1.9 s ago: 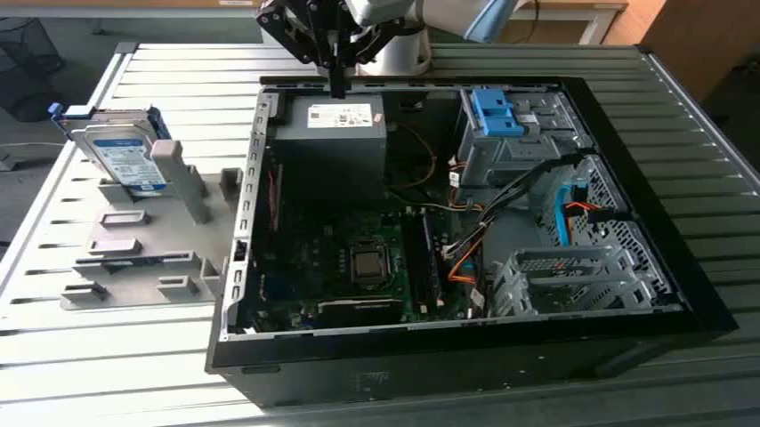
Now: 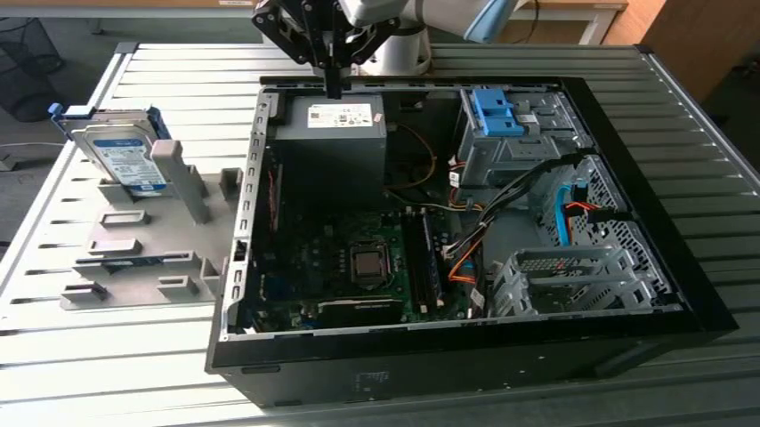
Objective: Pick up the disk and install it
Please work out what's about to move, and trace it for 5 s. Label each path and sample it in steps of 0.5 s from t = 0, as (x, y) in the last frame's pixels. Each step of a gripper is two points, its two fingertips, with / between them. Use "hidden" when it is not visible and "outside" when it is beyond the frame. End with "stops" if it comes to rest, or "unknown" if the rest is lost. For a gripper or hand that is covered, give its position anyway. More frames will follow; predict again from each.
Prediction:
gripper: (343, 96)/(342, 96) (342, 96)/(341, 96) (340, 96)/(339, 96) (339, 96)/(338, 96) (337, 97)/(336, 97) (334, 97)/(334, 97) (330, 96)/(329, 96) (327, 91)/(326, 91) (317, 89)/(317, 89) (313, 89)/(312, 89) (311, 89)/(310, 89)

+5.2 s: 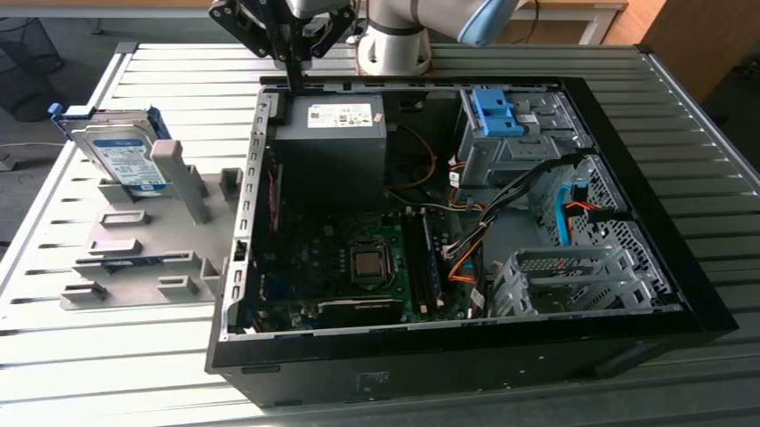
gripper: (307, 89)/(306, 89) (298, 89)/(297, 89) (291, 89)/(291, 89) (285, 88)/(285, 88) (280, 87)/(279, 87) (274, 87)/(274, 87) (271, 88)/(270, 88) (266, 88)/(265, 88) (261, 88)/(260, 88) (253, 87)/(252, 87) (244, 86)/(243, 86)

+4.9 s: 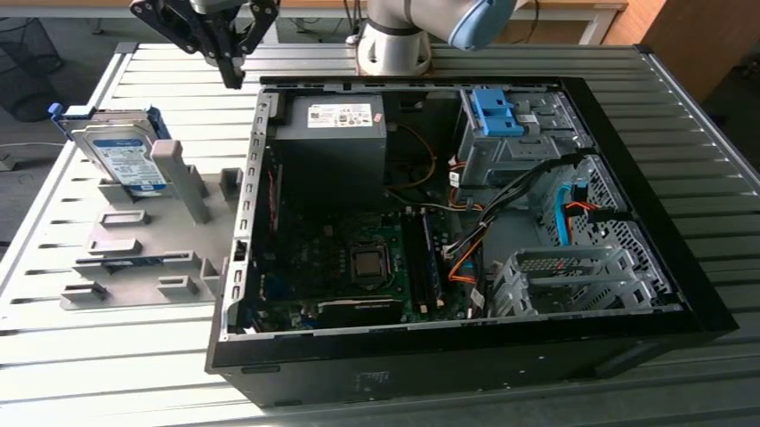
gripper: (246, 87)/(245, 87) (238, 86)/(237, 86) (230, 86)/(230, 86) (223, 86)/(223, 86) (218, 86)/(217, 86) (213, 86)/(213, 86) (208, 86)/(208, 86) (204, 87)/(203, 87) (200, 87)/(199, 87) (196, 87)/(195, 87) (192, 87)/(191, 87)

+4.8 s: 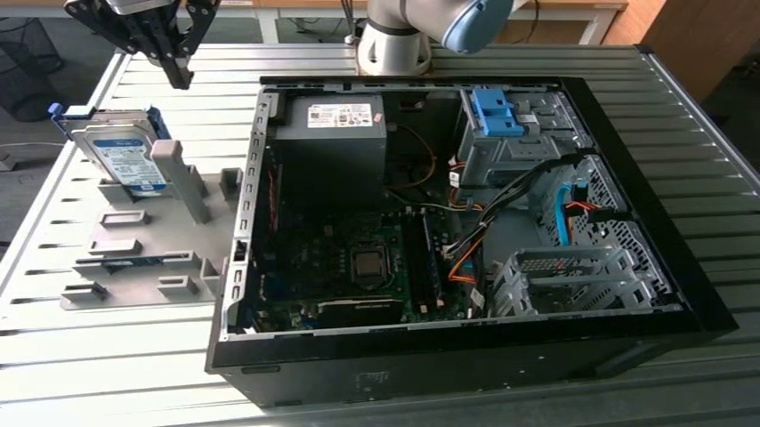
gripper: (193, 87)/(193, 87) (189, 87)/(189, 87) (185, 88)/(185, 88) (181, 88)/(181, 88) (177, 88)/(177, 88) (174, 88)/(173, 88) (169, 89)/(169, 89) (163, 89)/(162, 89) (150, 88)/(149, 88) (142, 88)/(142, 88) (142, 88)/(142, 88)

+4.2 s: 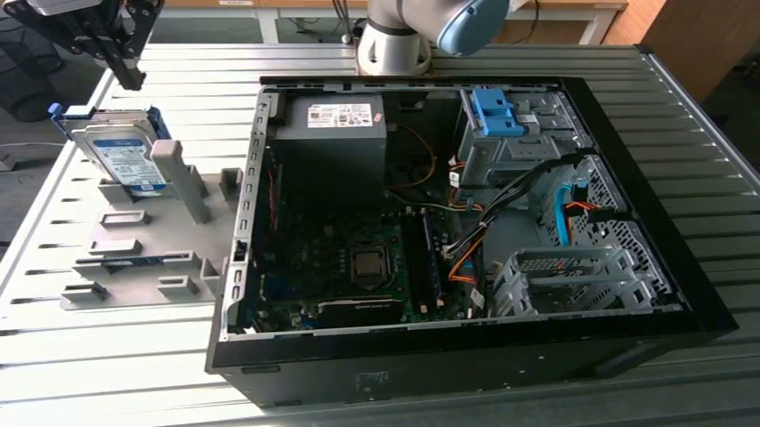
gripper: (146, 88)/(145, 88) (142, 88)/(142, 88) (142, 88)/(142, 88) (137, 88)/(137, 88) (130, 87)/(130, 87) (126, 87)/(126, 87) (116, 87)/(116, 87) (113, 88)/(112, 88) (108, 88)/(107, 88) (101, 88)/(100, 88) (94, 88)/(94, 88)

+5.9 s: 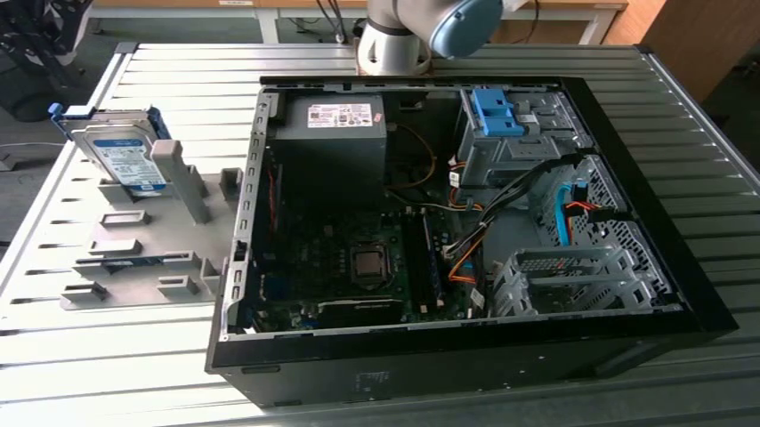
gripper: (82, 85)/(82, 85) (77, 85)/(76, 85) (75, 85)/(75, 85) (68, 85)/(67, 85) (66, 85)/(65, 85) stops

